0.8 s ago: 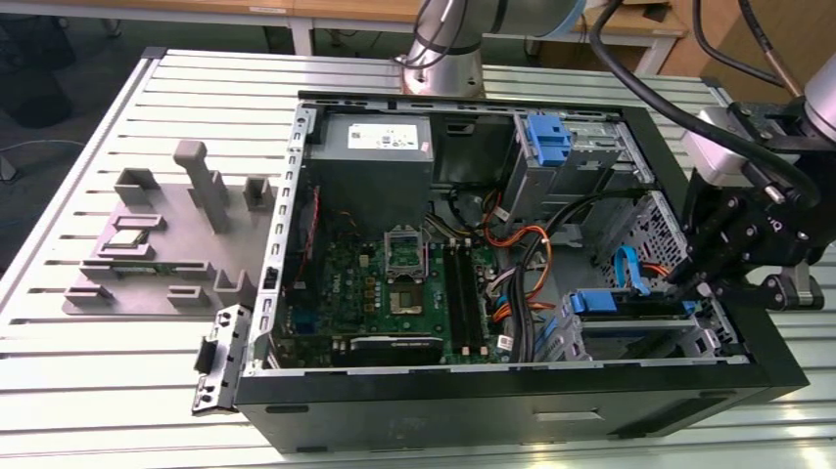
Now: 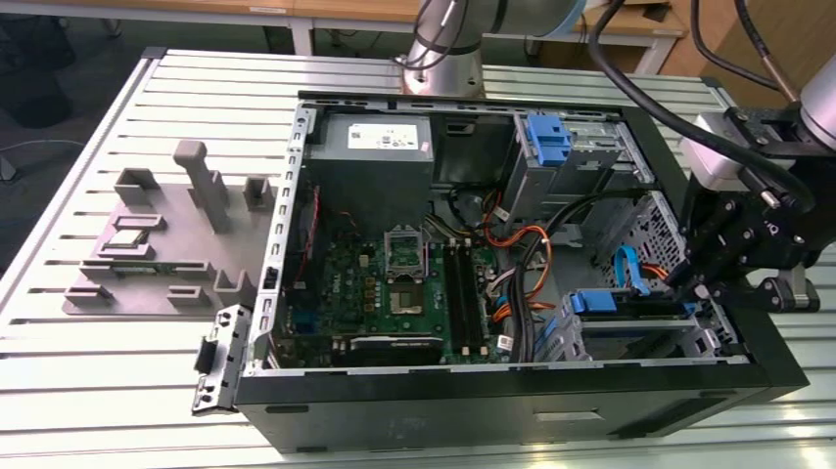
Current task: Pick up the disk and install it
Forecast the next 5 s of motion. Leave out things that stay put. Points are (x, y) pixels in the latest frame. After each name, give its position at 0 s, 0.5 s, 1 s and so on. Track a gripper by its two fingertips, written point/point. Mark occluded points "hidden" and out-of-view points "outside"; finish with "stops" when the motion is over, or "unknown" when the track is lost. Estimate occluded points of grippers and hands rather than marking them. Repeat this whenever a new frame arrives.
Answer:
gripper: (679, 283)/(685, 297) (677, 284)/(683, 299) (675, 286)/(682, 300) (673, 286)/(679, 301) (672, 286)/(678, 301) (673, 290)/(676, 297) (673, 291)/(675, 297) (673, 289)/(676, 296) (672, 286)/(675, 292) stops

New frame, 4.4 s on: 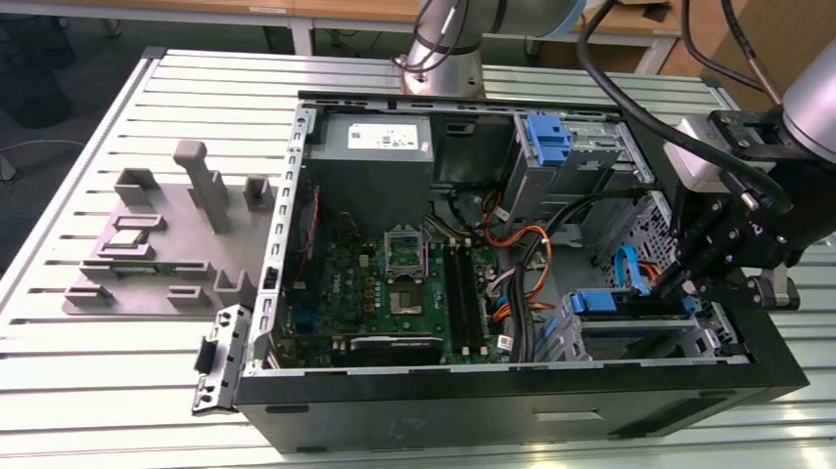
gripper: (670, 285)/(673, 291) (666, 286)/(669, 292) (665, 287)/(667, 293) (663, 288)/(666, 294) (663, 289)/(665, 295) (662, 289)/(665, 295) (662, 289)/(664, 296) (660, 286)/(666, 299) (668, 277)/(674, 291) (678, 267)/(685, 281) (681, 264)/(688, 278)

